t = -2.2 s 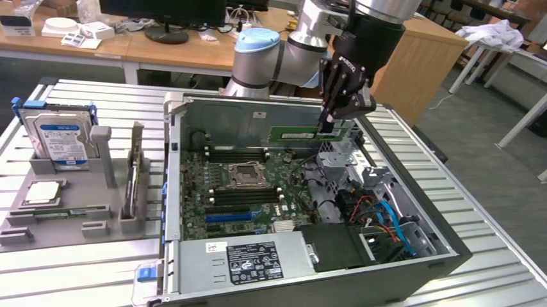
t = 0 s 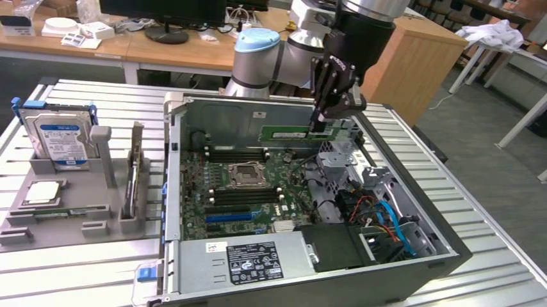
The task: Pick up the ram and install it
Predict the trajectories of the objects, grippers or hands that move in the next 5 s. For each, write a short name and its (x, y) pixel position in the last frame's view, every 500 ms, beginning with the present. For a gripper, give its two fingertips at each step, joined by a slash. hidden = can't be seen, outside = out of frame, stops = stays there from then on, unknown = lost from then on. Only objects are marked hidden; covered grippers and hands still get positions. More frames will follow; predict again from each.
green RAM stick: (299, 134) (295, 133) (291, 132) (284, 132) (279, 132) (277, 130) (274, 129) (271, 128) (269, 124) (267, 120) (267, 117)
gripper: (314, 128)/(315, 129) (311, 128)/(311, 129) (309, 128)/(309, 129) (303, 128)/(303, 129) (296, 128)/(296, 128) (290, 127)/(291, 128) (290, 127)/(290, 128) (288, 124)/(288, 125) (286, 120)/(286, 121) (284, 116)/(285, 117) (282, 113)/(283, 113)

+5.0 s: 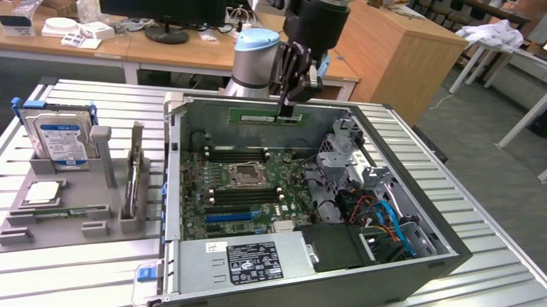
green RAM stick: (267, 117) (266, 114) (266, 114) (266, 114) (264, 119) (264, 121) (263, 124) (262, 127) (261, 130) (260, 133) (260, 136)
gripper: (282, 113)/(283, 113) (281, 110)/(281, 110) (280, 109)/(280, 110) (280, 110)/(280, 111) (279, 114)/(279, 115) (278, 118)/(278, 118) (277, 121)/(277, 121) (276, 123)/(276, 124) (275, 126)/(276, 127) (275, 129)/(275, 130) (274, 132)/(274, 132)

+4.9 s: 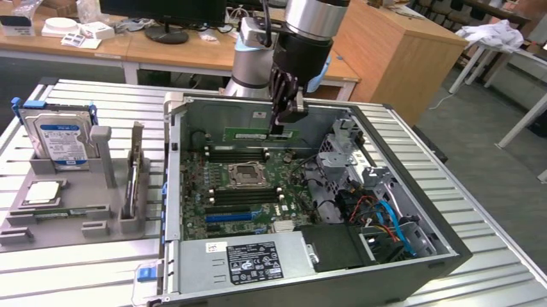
green RAM stick: (260, 136) (259, 138) (259, 140) (258, 142) (258, 144) (257, 147) (257, 149) (256, 151) stops
gripper: (274, 131)/(274, 132) (273, 134)/(273, 134) (273, 136)/(273, 137) (272, 138)/(272, 139) (271, 141)/(271, 141) (271, 143)/(271, 144) (270, 145)/(270, 146) (269, 147)/(270, 148) stops

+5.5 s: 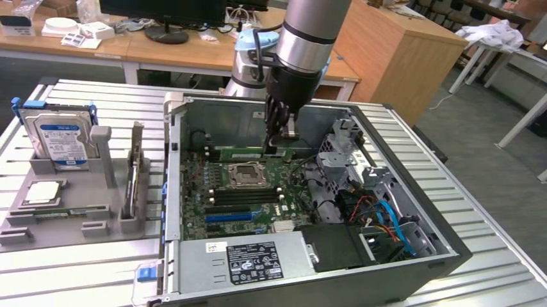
green RAM stick: (255, 154) (254, 156) (254, 157) (254, 158) (254, 159) (253, 161) (253, 162) (252, 164) (252, 165) stops
gripper: (268, 151)/(268, 152) (268, 153)/(268, 153) (267, 154)/(267, 155) (267, 155)/(267, 156) (266, 157)/(266, 158) (266, 158)/(266, 159) (265, 160)/(265, 160) (265, 161)/(265, 162) (264, 162)/(264, 163) stops

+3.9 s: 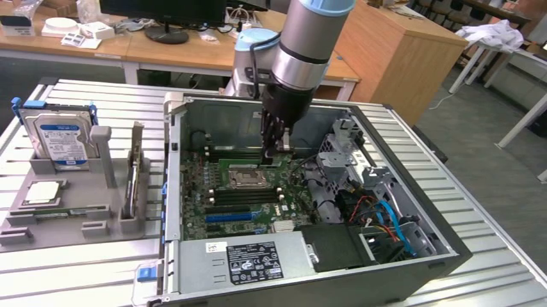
green RAM stick: (252, 165) (252, 166) (251, 168) (250, 170) (250, 172) (250, 173) stops
gripper: (264, 162)/(264, 163) (263, 164)/(264, 165) (263, 166)/(263, 166) (262, 167)/(262, 168) (261, 169)/(262, 170) (261, 171)/(261, 171) stops

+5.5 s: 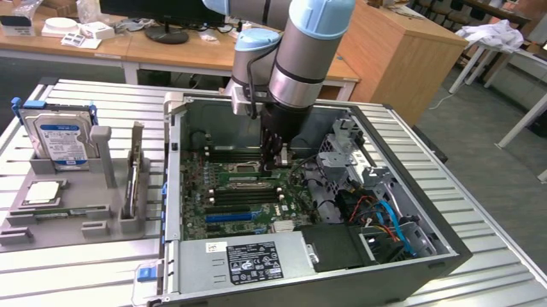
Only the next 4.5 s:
green RAM stick: (251, 177) (251, 178) (251, 179) (251, 180) (250, 181) (250, 183) (249, 185) (249, 187) stops
gripper: (263, 175)/(264, 175) (264, 175)/(264, 176) (264, 175)/(264, 176) (263, 176)/(263, 177) (263, 178)/(263, 178) (262, 180)/(263, 181) (262, 182)/(262, 183) stops

